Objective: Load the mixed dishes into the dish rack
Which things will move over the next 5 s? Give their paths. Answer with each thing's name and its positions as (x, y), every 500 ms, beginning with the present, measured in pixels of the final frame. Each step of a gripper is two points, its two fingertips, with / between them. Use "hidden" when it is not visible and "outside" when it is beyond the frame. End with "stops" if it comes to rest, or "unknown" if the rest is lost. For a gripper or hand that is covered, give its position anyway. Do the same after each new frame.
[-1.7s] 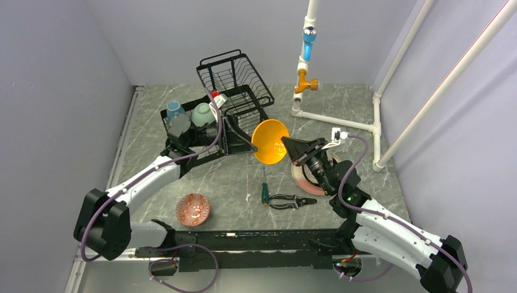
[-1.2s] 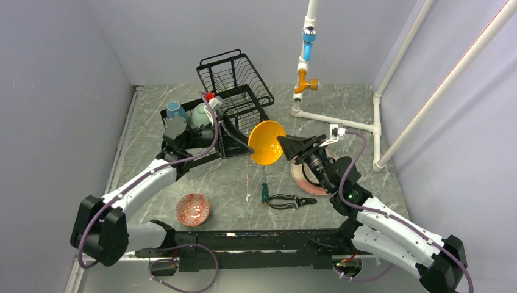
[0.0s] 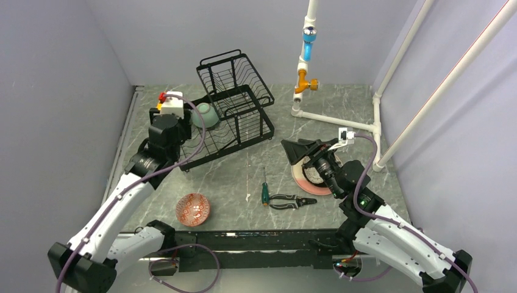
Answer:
yellow bowl: (167, 113) (185, 129) hidden hidden hidden (195, 144) (196, 144) (211, 139) (231, 132) (235, 127) (235, 127)
robot's left gripper: (164, 119)/(183, 120) (175, 131)/(191, 137) (179, 140)/(193, 148) (179, 144)/(192, 151) (176, 142)/(197, 152) (175, 136)/(191, 140) (180, 143)/(190, 141) (203, 140)/(210, 135) (222, 136)/(228, 129) (228, 136)/(234, 129) (180, 127)/(196, 119)
robot's right gripper: (283, 140)/(299, 139) (292, 140)/(307, 139) (293, 142)/(308, 141) (290, 143)/(305, 142) (288, 143)/(304, 142) (287, 143)/(303, 143) (287, 144)/(303, 143) (286, 143)/(302, 142) (282, 143)/(298, 143) (284, 142)/(300, 142) (264, 153)/(281, 153)

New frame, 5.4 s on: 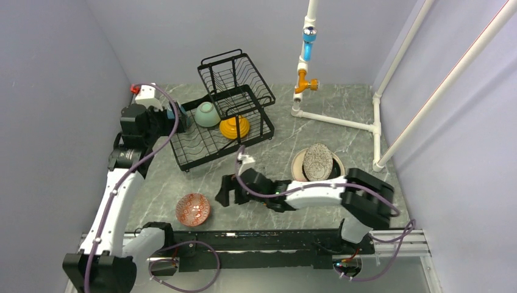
blue and red patterned bowl: (193, 210) (193, 210) (194, 212) (215, 200) (254, 175) (276, 157) (282, 150) (282, 146) (282, 146) (281, 146) (277, 143)
robot's left gripper: (160, 117)/(185, 115) (162, 119)/(187, 119) (162, 121)/(188, 121) (153, 120)/(179, 117) (190, 114)/(210, 120) (250, 106)/(258, 127) (265, 142)/(265, 164) (267, 140)/(266, 160) (271, 144)/(268, 161) (269, 144)/(269, 159) (265, 140)/(267, 154)
robot's right gripper: (216, 197)/(234, 192) (195, 204)/(211, 197) (205, 203)/(206, 202) (226, 192)/(227, 192) (266, 168)/(267, 168) (284, 147)/(284, 147) (286, 139)/(286, 139) (286, 136)/(286, 135) (287, 134)/(288, 133) (287, 134)/(288, 134) (283, 133)/(284, 133)

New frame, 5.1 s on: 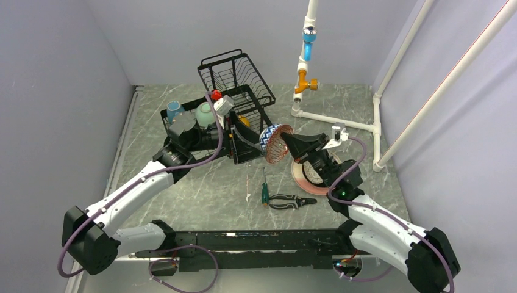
blue and red patterned bowl: (276, 142) (272, 142) (269, 141) (265, 140) (204, 116) (165, 105) (173, 117) (180, 130) (184, 136) (188, 138) (201, 142)
robot's left gripper: (264, 139)/(267, 153) (262, 137)/(266, 150) (261, 136)/(264, 146) (254, 137)/(259, 150) (201, 111)/(218, 120) (161, 119)/(177, 113) (173, 135)/(188, 129) (178, 136)/(193, 131) (177, 134)/(192, 129) (178, 137)/(196, 132) (180, 138)/(201, 135)
robot's right gripper: (282, 133)/(283, 133) (280, 131)/(281, 131) (279, 130)/(280, 129) (271, 137)/(286, 131) (273, 140)/(290, 133) (275, 141)/(293, 134) (280, 139)/(298, 133) stops

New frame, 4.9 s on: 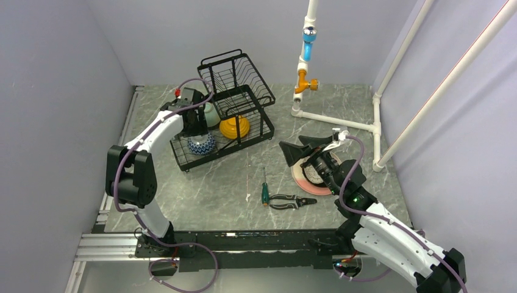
speckled beige plate: (317, 163) (317, 163) (317, 163) (317, 163) (317, 163) (317, 163) (317, 163) (317, 162) (314, 158) (310, 153) (297, 145)
robot's left gripper: (181, 139)/(201, 135) (174, 129)/(198, 124) (175, 118)/(199, 115) (182, 114)/(205, 113) (182, 112)/(206, 112) (182, 112)/(205, 112) (182, 113)/(205, 112) (182, 113)/(206, 112) (184, 111)/(207, 111) (205, 109)/(224, 117) (242, 121)/(254, 134)
robot's right gripper: (281, 141)/(299, 136) (278, 145)/(297, 141) (288, 148)/(311, 152) (321, 151)/(339, 164) (328, 159)/(338, 169) (329, 166)/(336, 173) (327, 167)/(331, 170) (328, 168)/(328, 168) (329, 166)/(329, 166) (320, 161)/(320, 161) (300, 156)/(301, 156)

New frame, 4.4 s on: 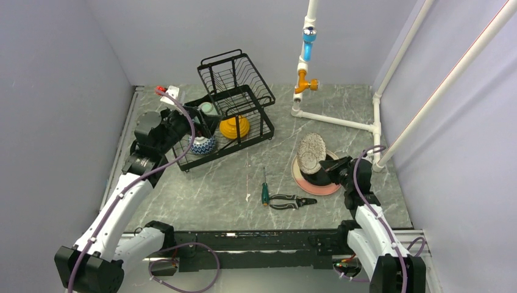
speckled beige plate: (311, 154) (298, 146) (285, 138) (278, 133) (279, 135) (280, 141) (279, 150) (278, 153) stops
robot's left gripper: (201, 109)/(221, 116) (239, 119)/(251, 132) (250, 133)/(262, 142) (261, 143)/(269, 150) (262, 143)/(262, 144) (266, 147)/(267, 148) (262, 154)/(263, 154) (262, 156)/(263, 158) (266, 147)/(269, 154) stops
robot's right gripper: (321, 162)/(321, 162) (304, 155)/(304, 156) (294, 144)/(294, 145) (284, 137)/(284, 137) (280, 137)/(282, 138) (281, 139)/(294, 137) (289, 143)/(295, 140) (292, 146)/(292, 146) stops

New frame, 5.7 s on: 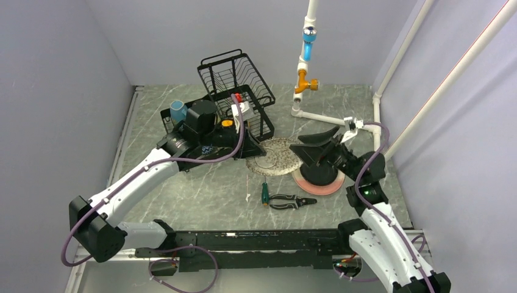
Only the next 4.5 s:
speckled beige plate: (275, 156) (246, 107) (228, 68) (222, 61) (222, 60) (225, 61) (227, 64) (229, 67) stops
robot's left gripper: (265, 150)/(265, 151) (233, 103)/(234, 105) (218, 64)/(219, 65) (213, 55)/(214, 56) (214, 55)/(215, 56) (218, 59)/(219, 60) (219, 59)/(220, 60) (220, 64)/(221, 65) (215, 62)/(219, 68) (207, 58)/(218, 70)
robot's right gripper: (291, 145)/(298, 136) (298, 137)/(316, 134) (293, 142)/(310, 141) (288, 141)/(305, 142) stops

